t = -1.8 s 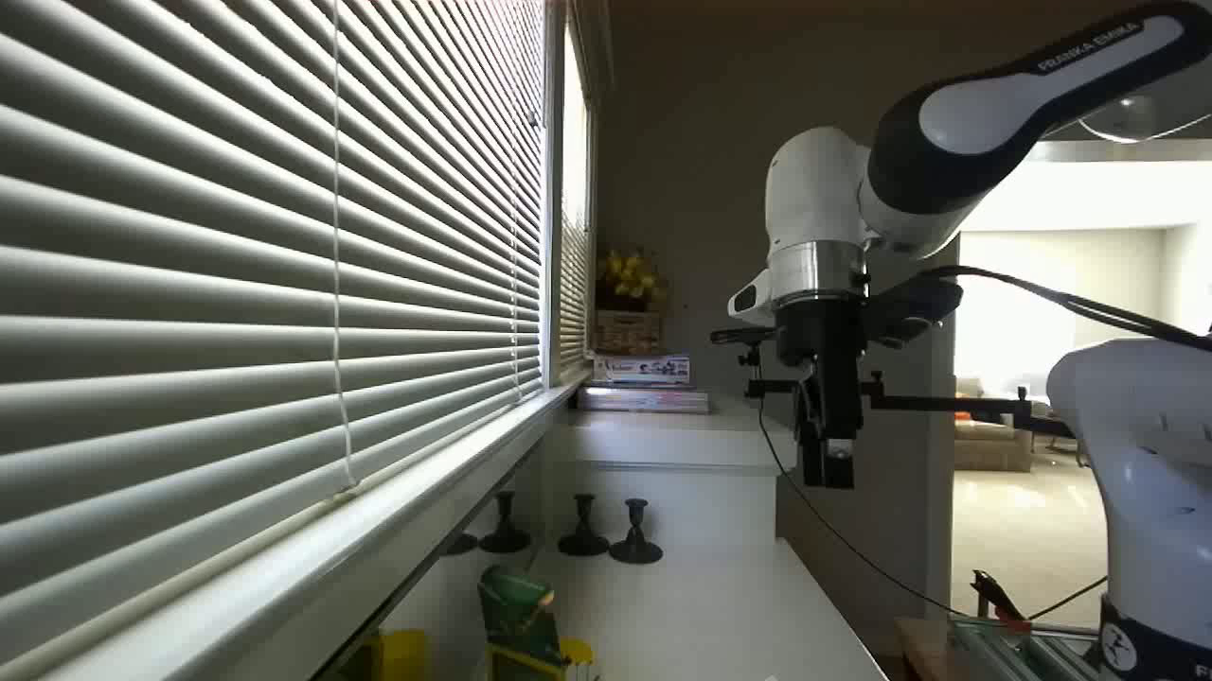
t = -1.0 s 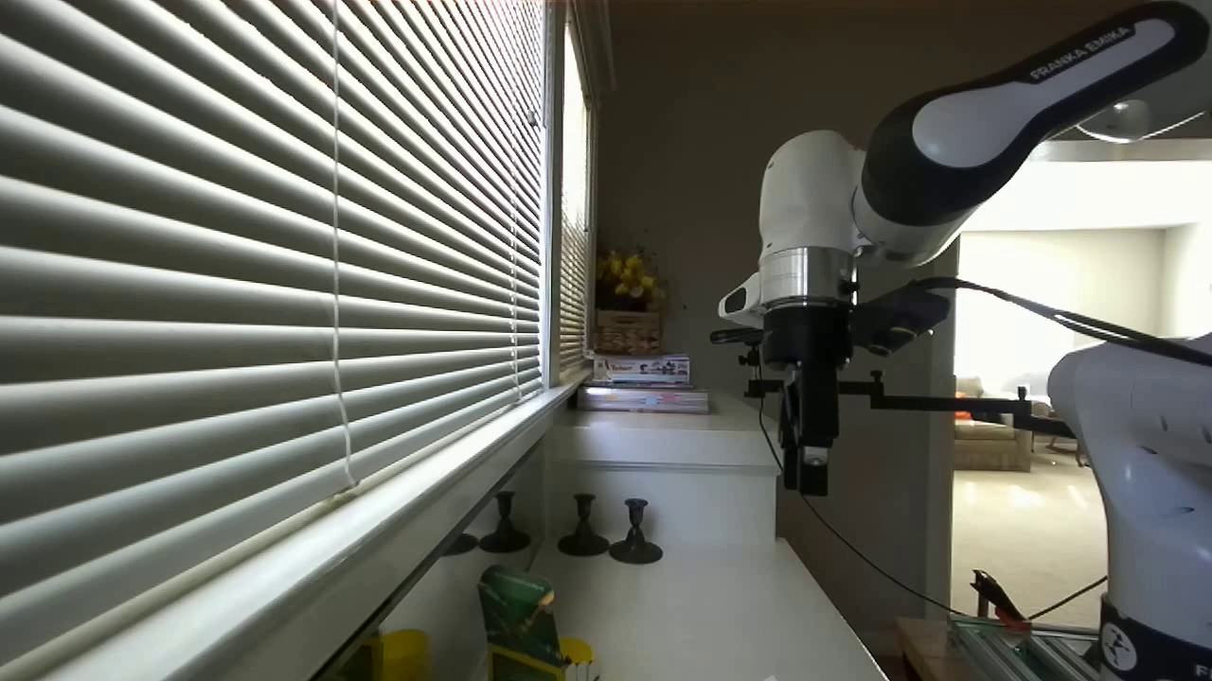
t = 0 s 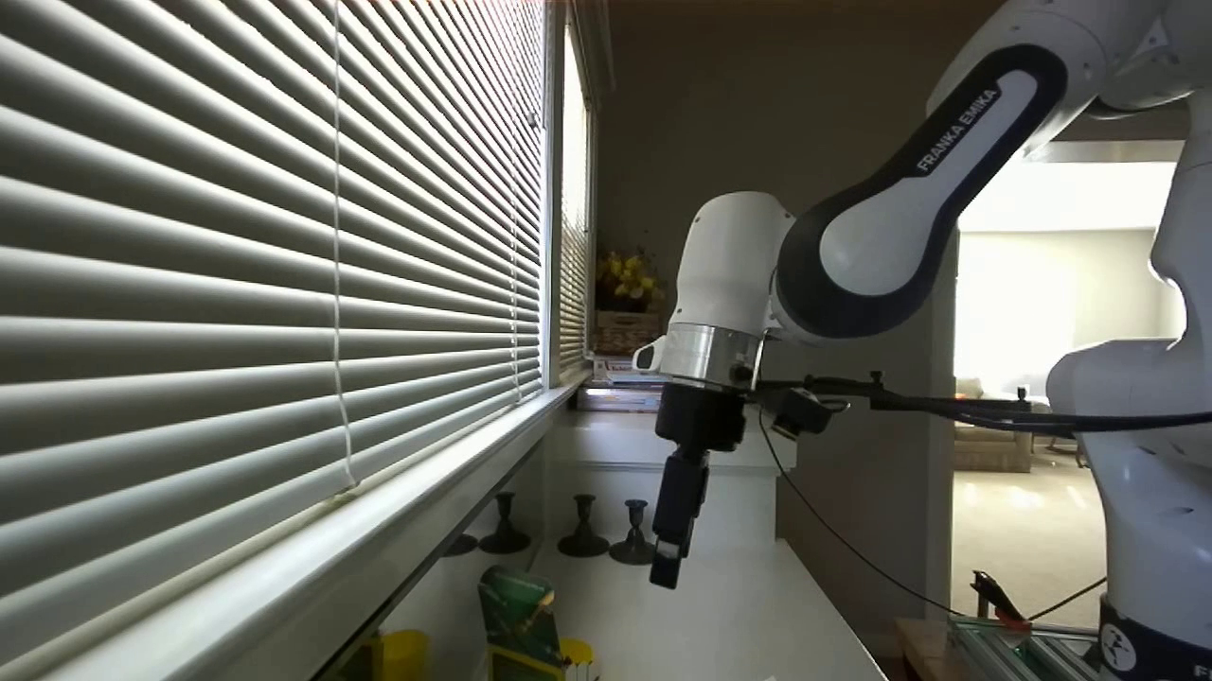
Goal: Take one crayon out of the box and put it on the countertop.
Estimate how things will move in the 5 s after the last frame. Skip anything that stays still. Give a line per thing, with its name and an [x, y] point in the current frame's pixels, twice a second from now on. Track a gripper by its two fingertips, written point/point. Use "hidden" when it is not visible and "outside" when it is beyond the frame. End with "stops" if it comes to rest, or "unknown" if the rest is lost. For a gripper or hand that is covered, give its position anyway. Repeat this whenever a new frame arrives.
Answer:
gripper: [677, 554]/[665, 583] [623, 574]/[597, 609] [596, 594]/[570, 622] [578, 606]/[562, 620] [576, 615]/[558, 632] [569, 628]/[564, 632] [563, 628]/[552, 639] [553, 635]/[547, 640] [554, 636]/[545, 645] stops

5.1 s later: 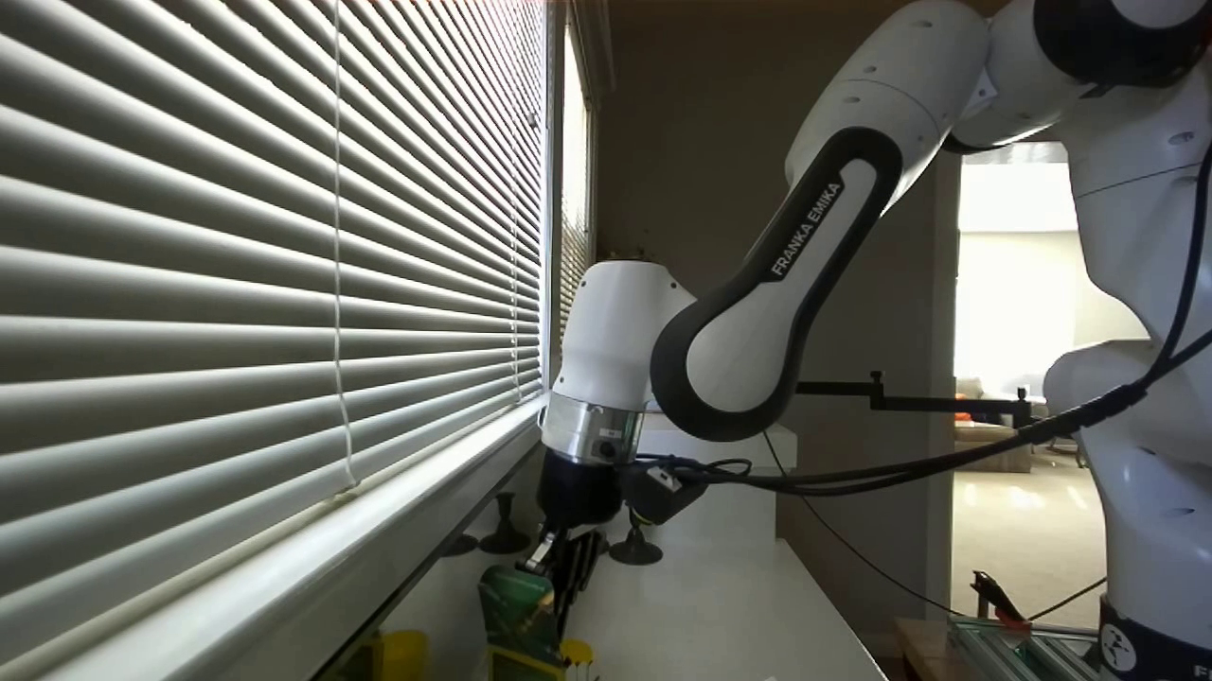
white marker pen: hidden hidden hidden hidden hidden [539, 601] [578, 532] [655, 552] [731, 572] [783, 608] [787, 631]
gripper: [550, 640]/[539, 649] [550, 645]/[540, 654] [544, 650]/[540, 653] [536, 643]/[532, 646] [534, 619]/[530, 621] [542, 560]/[539, 562] [582, 489]/[578, 490] [651, 469]/[648, 470] [719, 521]/[716, 523] [766, 574]/[764, 577] [764, 597]/[763, 601]

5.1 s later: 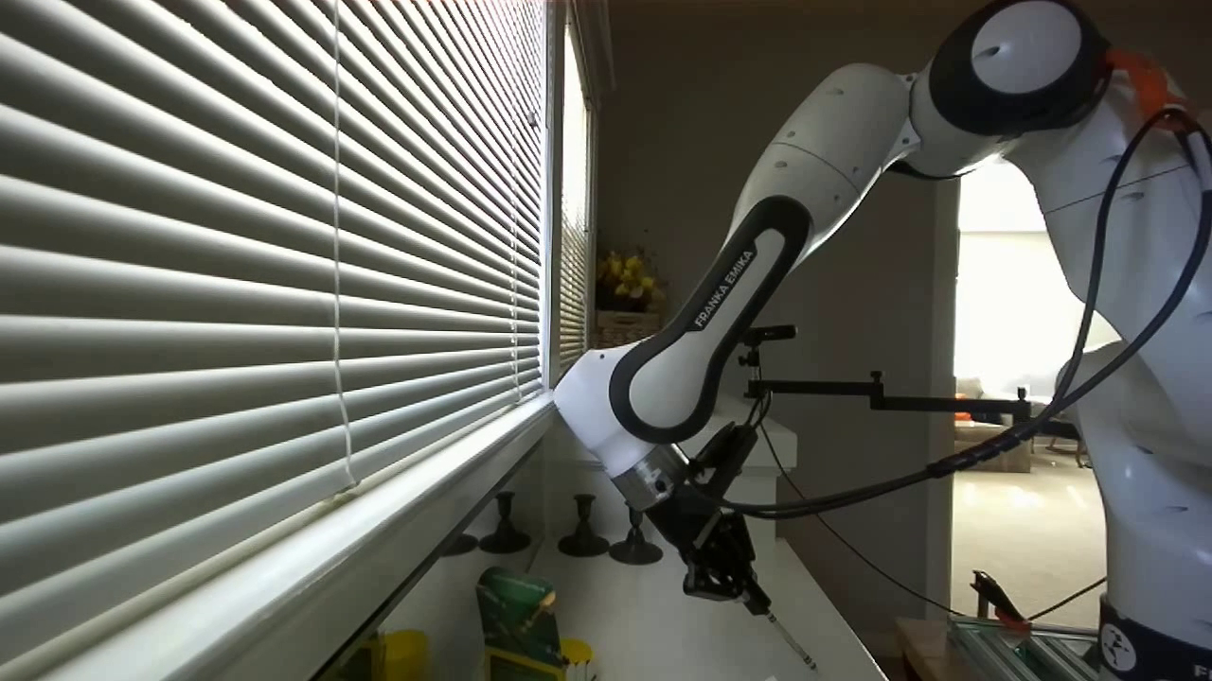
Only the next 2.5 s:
white marker pen: [786, 636] [774, 661] [754, 672] stops
gripper: [762, 604]/[760, 608] [736, 639]/[735, 643] [712, 644]/[707, 655] [698, 594]/[683, 632] [698, 511]/[680, 544] [701, 496]/[683, 524]

